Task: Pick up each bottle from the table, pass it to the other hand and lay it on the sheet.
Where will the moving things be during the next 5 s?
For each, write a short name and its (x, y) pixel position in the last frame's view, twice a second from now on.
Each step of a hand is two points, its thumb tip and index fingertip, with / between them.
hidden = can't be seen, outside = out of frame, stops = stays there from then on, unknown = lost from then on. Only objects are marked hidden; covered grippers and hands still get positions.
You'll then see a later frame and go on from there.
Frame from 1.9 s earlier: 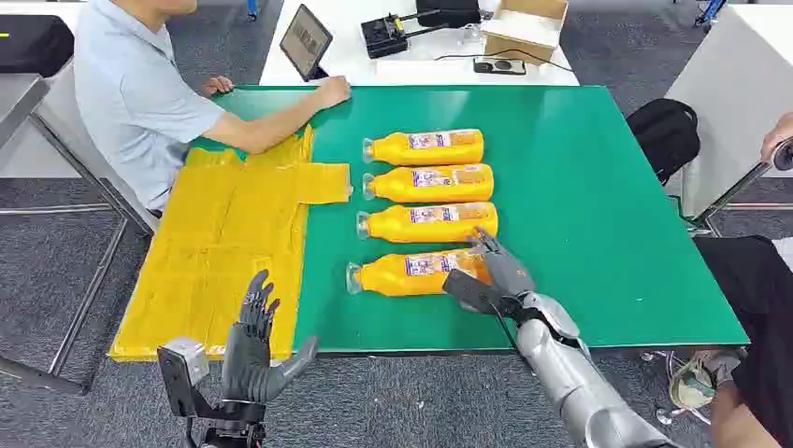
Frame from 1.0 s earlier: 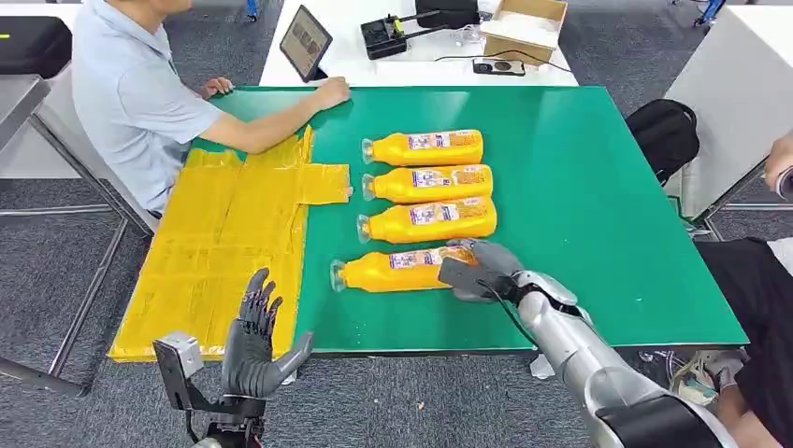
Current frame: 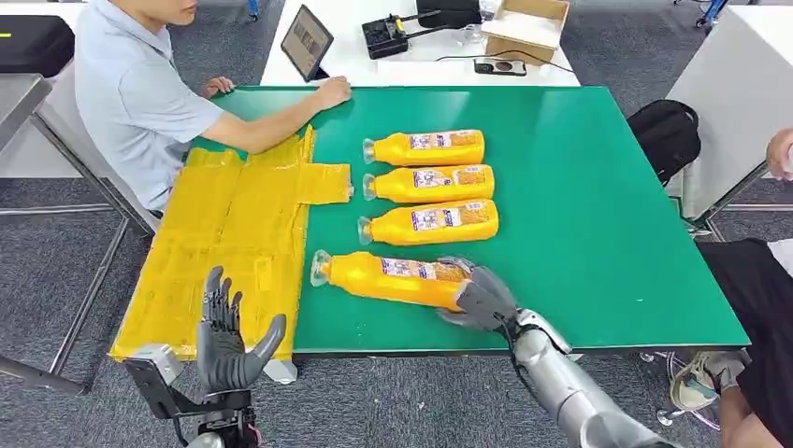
orange detergent bottle: (399, 280) (399, 257) (347, 283) (295, 308) (278, 310) (270, 307) (265, 299) (249, 276) (229, 263) (232, 257) (234, 256)
left robot hand: (281, 317)/(219, 267) (286, 333)/(242, 286) (308, 340)/(268, 277) (330, 346)/(293, 268) (326, 340)/(287, 273) (316, 330)/(273, 281) (305, 322)/(256, 285) (270, 297)/(246, 255) (246, 286)/(233, 238) (249, 282)/(242, 231) (254, 292)/(249, 222)
right robot hand: (437, 312)/(439, 260) (434, 301)/(445, 246) (391, 325)/(396, 264) (349, 349)/(348, 281) (336, 368)/(336, 291) (330, 386)/(333, 298) (363, 389)/(378, 297) (453, 370)/(477, 268) (482, 359)/(499, 255) (470, 356)/(476, 252) (463, 353)/(463, 248)
second person's hand: (784, 157)/(774, 176) (791, 158)/(788, 171) outside outside outside outside outside (783, 323)/(787, 337) (767, 315)/(771, 336) (789, 286)/(783, 302) outside

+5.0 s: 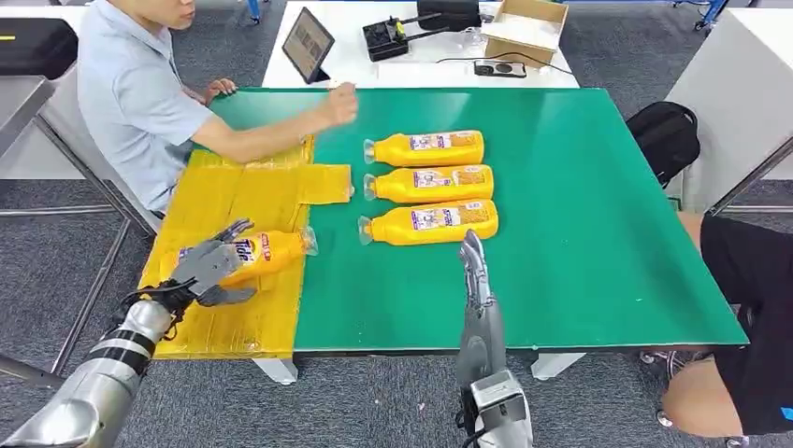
orange detergent bottle: (234, 256) (233, 256) (232, 256) (235, 240) (252, 160) (258, 139) stops
orange detergent bottle: (431, 223) (436, 245) (442, 268) (445, 284) (441, 275) (437, 270) (432, 270) (434, 262) (410, 257) (320, 291) (318, 292)
left robot hand: (254, 292)/(249, 222) (227, 286)/(184, 219) (199, 281)/(120, 217) (181, 275)/(76, 214) (202, 272)/(114, 209) (217, 274)/(143, 208) (229, 284)/(157, 215) (265, 315)/(204, 244) (322, 361)/(279, 283) (343, 354)/(287, 292) (347, 345)/(295, 275)
right robot hand: (463, 353)/(463, 248) (465, 341)/(474, 249) (467, 329)/(485, 250) (468, 316)/(492, 249) (465, 302)/(485, 237) (462, 295)/(480, 235) (462, 303)/(473, 250) (460, 305)/(476, 254) (434, 307)/(457, 251) (356, 330)/(367, 270) (337, 329)/(344, 270)
person's right hand: (339, 87)/(353, 88) (318, 138)/(334, 148) (297, 190)/(314, 207) (283, 216)/(302, 238) (300, 139)/(319, 156) (335, 151)/(348, 157) stops
second person's hand: outside outside outside (784, 129)/(764, 130) (773, 153)/(755, 145) (767, 161)/(748, 151) (782, 142)/(772, 148) (790, 148)/(785, 164) (782, 199)/(777, 215) (774, 238)/(768, 257) (786, 235)/(783, 252)

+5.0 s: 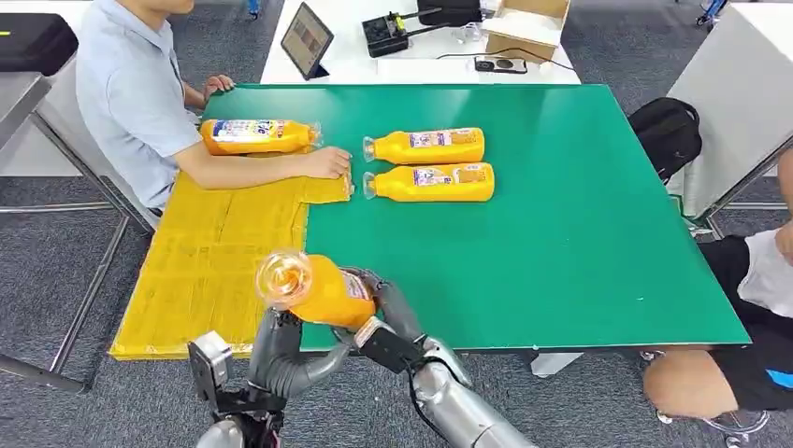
orange detergent bottle: (318, 292) (309, 295) (313, 302) (320, 288) (318, 275) (270, 226) (251, 206) (248, 231) (256, 248) (263, 256) (265, 257)
left robot hand: (347, 345)/(295, 275) (348, 319)/(296, 228) (348, 329)/(335, 261) (356, 318)/(315, 265) (350, 297)/(311, 245) (296, 249)/(257, 203) (278, 228)/(250, 178) (268, 255)/(266, 205) (267, 276)/(281, 223) (281, 276)/(297, 218) (312, 252)/(314, 187)
right robot hand: (337, 329)/(344, 270) (322, 343)/(339, 287) (321, 345)/(335, 277) (321, 338)/(339, 248) (321, 327)/(339, 235) (330, 330)/(334, 233) (334, 344)/(331, 241) (338, 350)/(329, 248) (344, 345)/(333, 247) (349, 341)/(338, 244) (351, 339)/(340, 243)
second person's hand: (786, 235)/(783, 252) outside (791, 225)/(788, 236) (788, 223)/(786, 241) (789, 211)/(787, 228) (787, 201)/(786, 218) (787, 196)/(785, 216) (787, 197)/(784, 217) stops

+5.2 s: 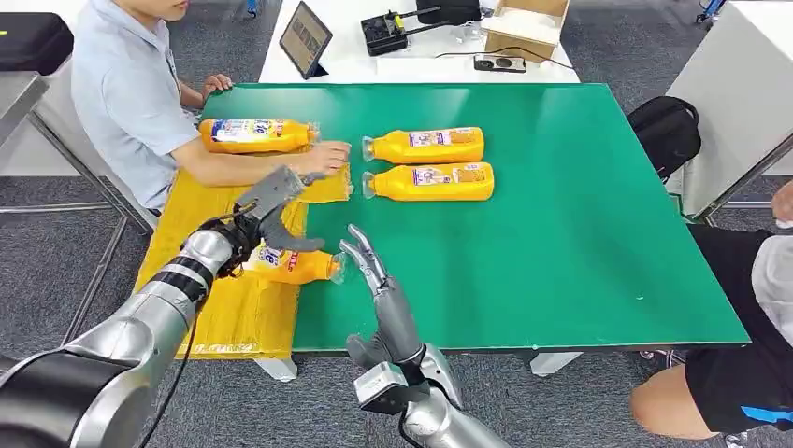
orange detergent bottle: (266, 257) (266, 257) (266, 257) (263, 215) (259, 170) stops
orange detergent bottle: (430, 183) (447, 224) (439, 275) (439, 278) (440, 278) (440, 276) (440, 273) (440, 269) (439, 266) (433, 266) (390, 272)
left robot hand: (322, 244)/(320, 177) (291, 211)/(242, 158) (244, 274)/(164, 232) (253, 280)/(172, 232) (267, 281)/(186, 226) (278, 289)/(207, 230) (288, 298)/(226, 235) (291, 308)/(234, 243) (288, 319)/(232, 253) (303, 344)/(255, 272) (340, 368)/(300, 291)
right robot hand: (352, 338)/(341, 243) (375, 344)/(408, 234) (429, 320)/(492, 251) (435, 316)/(479, 247) (437, 313)/(459, 240) (437, 309)/(452, 243) (437, 303)/(448, 246) (440, 301)/(449, 249) (445, 301)/(454, 251) (436, 302)/(454, 254) (394, 308)/(414, 253)
person's right hand: (332, 144)/(351, 147) (388, 213)/(402, 230) (378, 257)/(397, 277) (344, 208)/(359, 228) (308, 153)/(320, 173) (304, 168)/(318, 186) (302, 193)/(316, 204) (300, 205)/(314, 214) stops
second person's hand: (782, 198)/(778, 218) (791, 148)/(786, 157) (770, 137)/(741, 129) (760, 150)/(731, 140) (750, 165)/(724, 154) (761, 157)/(737, 146) (771, 147)/(752, 137) (774, 131)/(757, 131) (772, 111)/(754, 130) (777, 127)/(762, 152) (781, 171)/(772, 189)

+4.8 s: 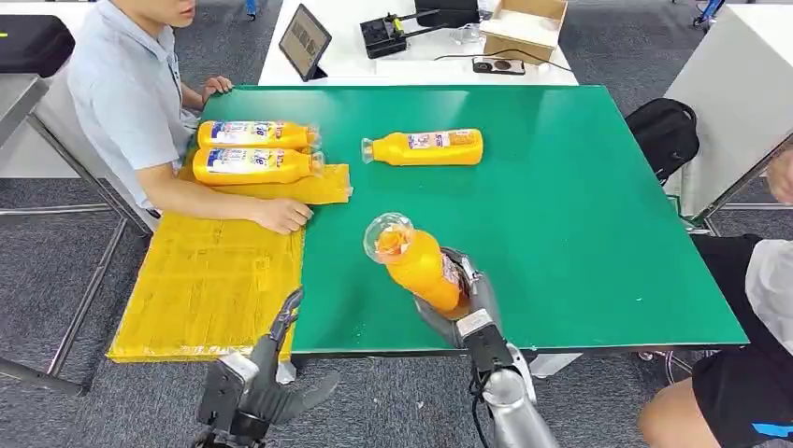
orange detergent bottle: (418, 265) (336, 287) (309, 293) (332, 295) (340, 298) (346, 292) (351, 290) (356, 285) (358, 281) (353, 268) (345, 244)
left robot hand: (337, 375)/(301, 290) (344, 354)/(297, 295) (351, 334)/(302, 257) (350, 345)/(310, 260) (349, 340)/(316, 245) (353, 339)/(324, 240) (359, 332)/(335, 239) (367, 323)/(357, 246) (369, 319)/(363, 243) (366, 309)/(358, 229) (364, 273)/(338, 211)
right robot hand: (416, 301)/(441, 249) (348, 322)/(361, 262) (323, 328)/(335, 270) (322, 326)/(344, 269) (316, 324)/(347, 272) (317, 320)/(351, 269) (324, 316)/(355, 267) (327, 311)/(358, 254) (330, 308)/(348, 231) (330, 300)/(349, 218) (335, 294)/(357, 210)
person's right hand: (299, 203)/(312, 214) (299, 203)/(312, 214) (299, 203)/(312, 214) (299, 203)/(312, 214) (299, 203)/(312, 214) (299, 203)/(312, 214) (299, 203)/(312, 214) (299, 203)/(312, 214) (297, 200)/(311, 209) (276, 185)/(286, 193) (212, 243)/(206, 255)
second person's hand: (781, 171)/(772, 189) outside (789, 230)/(786, 249) outside outside outside outside outside outside outside outside

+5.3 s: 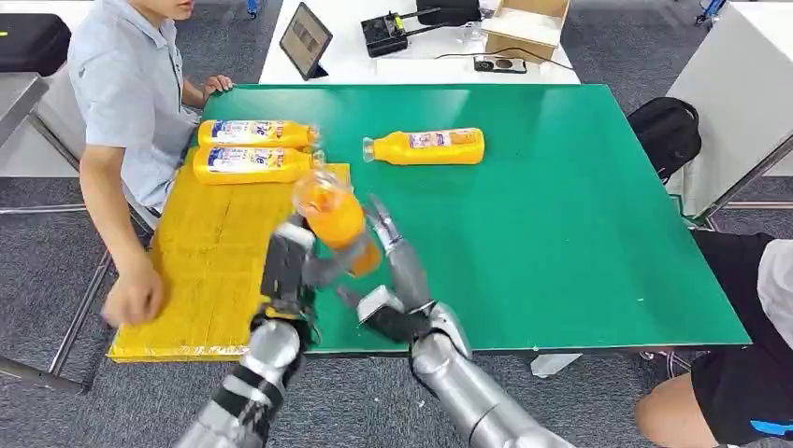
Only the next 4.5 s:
orange detergent bottle: (339, 225) (266, 215) (252, 204) (264, 214) (278, 232) (283, 251) (296, 266) (298, 269) (297, 269) (290, 270)
orange detergent bottle: (425, 147) (425, 147) (425, 147) (425, 147) (425, 147) (425, 147) (425, 147) (435, 155) (449, 165) (446, 266)
left robot hand: (364, 241)/(320, 198) (287, 212)/(245, 182) (277, 219)/(251, 170) (287, 238)/(287, 184) (303, 254)/(310, 204) (315, 270)/(322, 224) (348, 286)/(346, 223) (320, 264)/(293, 212) (276, 231)/(219, 200) (213, 286)/(131, 269)
right robot hand: (341, 291)/(365, 208) (332, 286)/(325, 207) (342, 301)/(327, 209) (355, 315)/(329, 207) (373, 316)/(342, 209) (385, 308)/(356, 208) (390, 304)/(364, 207) (423, 305)/(420, 206) (463, 307)/(488, 205) (441, 296)/(508, 228)
person's right hand: (156, 306)/(135, 323) (141, 322)/(123, 345) (137, 322)/(120, 344) (135, 322)/(120, 343) (135, 322)/(120, 343) (135, 322)/(120, 343) (136, 322)/(122, 342) (255, 254)/(247, 273) (404, 168)/(401, 188) (394, 275)/(378, 288)
second person's hand: outside outside outside outside (766, 286)/(765, 306) (770, 254)/(749, 275) outside outside outside (786, 108)/(772, 118)

